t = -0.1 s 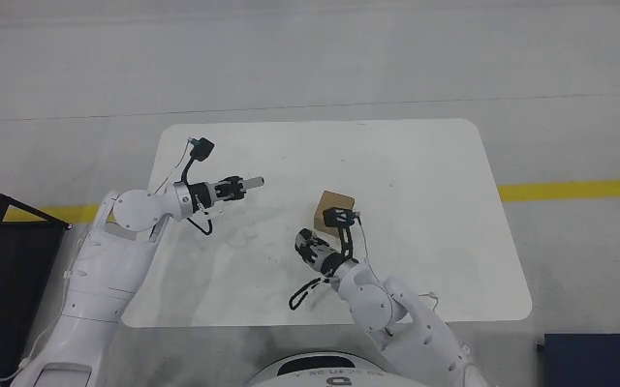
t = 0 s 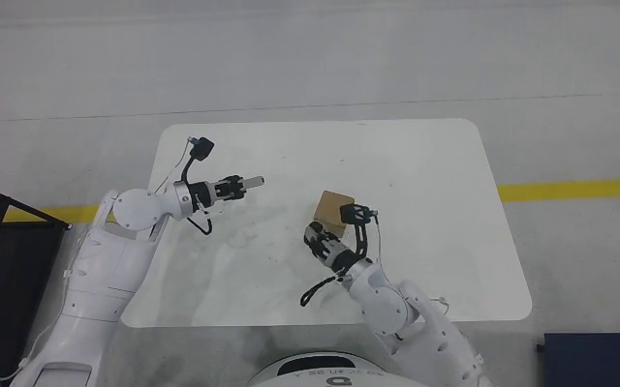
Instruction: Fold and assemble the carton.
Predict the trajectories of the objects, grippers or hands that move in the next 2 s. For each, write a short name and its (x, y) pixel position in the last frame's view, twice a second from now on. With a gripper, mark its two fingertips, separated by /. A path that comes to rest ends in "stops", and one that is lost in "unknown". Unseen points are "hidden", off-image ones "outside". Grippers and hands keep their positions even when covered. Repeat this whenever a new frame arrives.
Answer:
brown cardboard box: (333, 214) (324, 214) (318, 215) stops
robot's left gripper: (242, 186)/(264, 180) (245, 186)/(267, 181) (242, 188)/(263, 183) (266, 210)/(289, 210) (310, 204)/(338, 207)
robot's right gripper: (306, 227)/(306, 227) (365, 223)/(366, 223) (343, 222)/(344, 222) (330, 222)/(331, 222) (372, 236)/(373, 236)

